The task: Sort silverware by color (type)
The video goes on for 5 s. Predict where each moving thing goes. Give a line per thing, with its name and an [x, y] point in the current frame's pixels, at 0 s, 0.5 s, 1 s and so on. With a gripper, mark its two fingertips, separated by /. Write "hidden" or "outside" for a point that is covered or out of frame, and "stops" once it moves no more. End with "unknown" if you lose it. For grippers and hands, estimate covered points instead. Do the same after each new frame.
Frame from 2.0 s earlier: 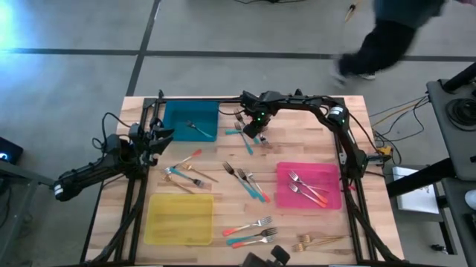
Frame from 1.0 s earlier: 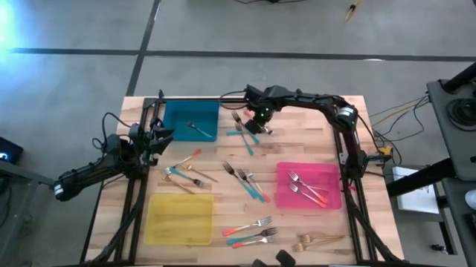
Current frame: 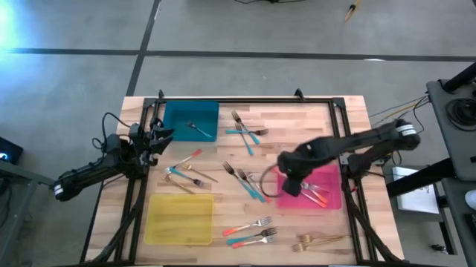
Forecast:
pink-handled fork: [292, 179] [306, 184] [315, 195] [311, 194] [307, 192] [307, 196] [305, 202] stops
pink-handled fork: [307, 196] [307, 196] [306, 197] [305, 197] [305, 198] [304, 202] [299, 207] stops
robot's right gripper: [289, 177]/[289, 177] [300, 178]/[301, 178] [298, 185]/[300, 182] [297, 205]/[298, 202] [308, 237]/[308, 234] [312, 249]/[313, 247] [301, 249]/[301, 247] [310, 263]/[310, 260] [314, 252]/[313, 249] stops

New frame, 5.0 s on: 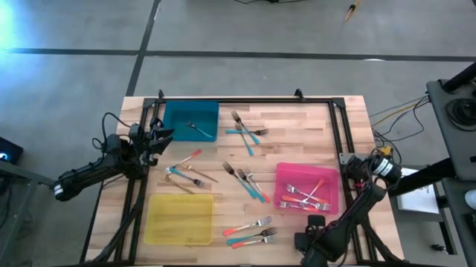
gold fork: hidden hidden hidden hidden [272, 237] [234, 212] [215, 216] [199, 213] [192, 211] [187, 209] [183, 208]
robot's right gripper: [312, 249]/[312, 246] [314, 248]/[314, 245] [313, 248]/[313, 246] [309, 259]/[309, 259] [260, 232]/[260, 232] [221, 206]/[221, 206] [200, 209]/[200, 209] [185, 212]/[185, 211] [185, 207]/[185, 207] [185, 210]/[186, 208] [210, 209]/[212, 203]

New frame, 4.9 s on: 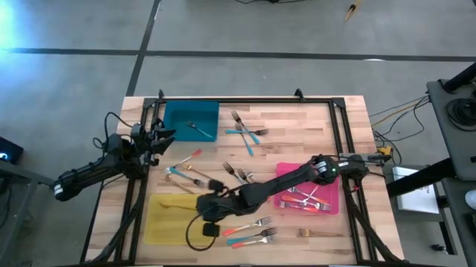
robot's right gripper: [198, 210]/[199, 205] [264, 215]/[266, 211] [298, 243]/[300, 239] [315, 241]/[317, 238] [317, 239]/[319, 236] [316, 236]/[318, 233] [317, 239]/[317, 235] [316, 240]/[316, 236] [316, 243]/[316, 239] [317, 240]/[317, 237] [314, 246]/[314, 246]

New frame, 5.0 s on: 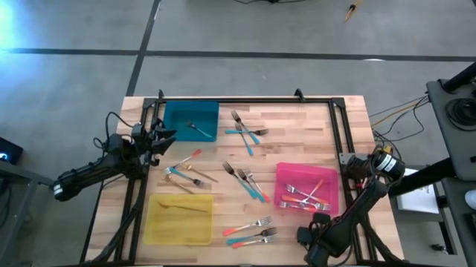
gold fork: hidden [279, 239] [235, 230] [219, 214] [210, 221] [196, 226] [189, 223] [183, 220] stops
robot's right gripper: [314, 246]/[314, 246] [266, 233]/[266, 233] [219, 221]/[219, 221] [204, 208]/[204, 207] [194, 216]/[194, 216] [183, 221]/[183, 221] [184, 220]/[184, 220] [190, 221]/[190, 215] [243, 218]/[244, 215] [250, 218]/[250, 213] [250, 220]/[250, 215]

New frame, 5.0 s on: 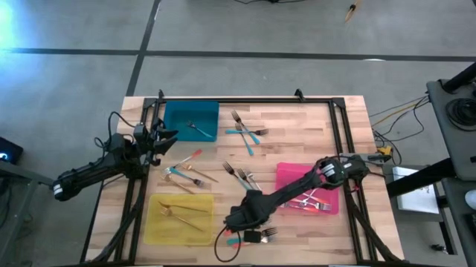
pink-handled fork: [248, 226] [248, 226] [248, 226] [248, 226] [248, 228] [248, 229] [247, 228] [243, 222] [257, 193] [290, 177] [295, 184]
robot's right gripper: [250, 220]/[250, 215] [248, 228]/[249, 224] [248, 229]/[248, 225] [249, 228]/[249, 225] [252, 226]/[252, 223] [250, 226]/[250, 222] [249, 226]/[249, 224] [246, 224]/[246, 224] [265, 195]/[265, 195] [295, 179]/[295, 178] [304, 183]/[304, 183]

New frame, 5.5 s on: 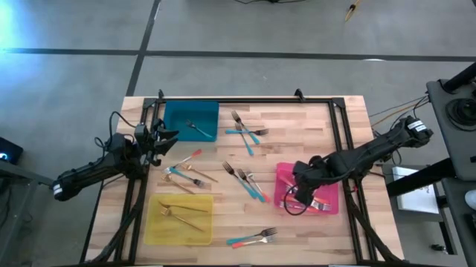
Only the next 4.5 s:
teal-handled fork: [252, 237] [252, 237] [252, 237] [252, 236] [251, 236] [250, 236] [243, 231] [207, 165] [204, 120] [195, 111]
robot's right gripper: [298, 188]/[300, 183] [269, 206]/[269, 202] [258, 231]/[257, 227] [257, 240]/[256, 236] [256, 238]/[255, 234] [253, 234]/[253, 234] [249, 230]/[249, 230] [213, 165]/[213, 165] [212, 114]/[212, 114] [200, 109]/[200, 109]

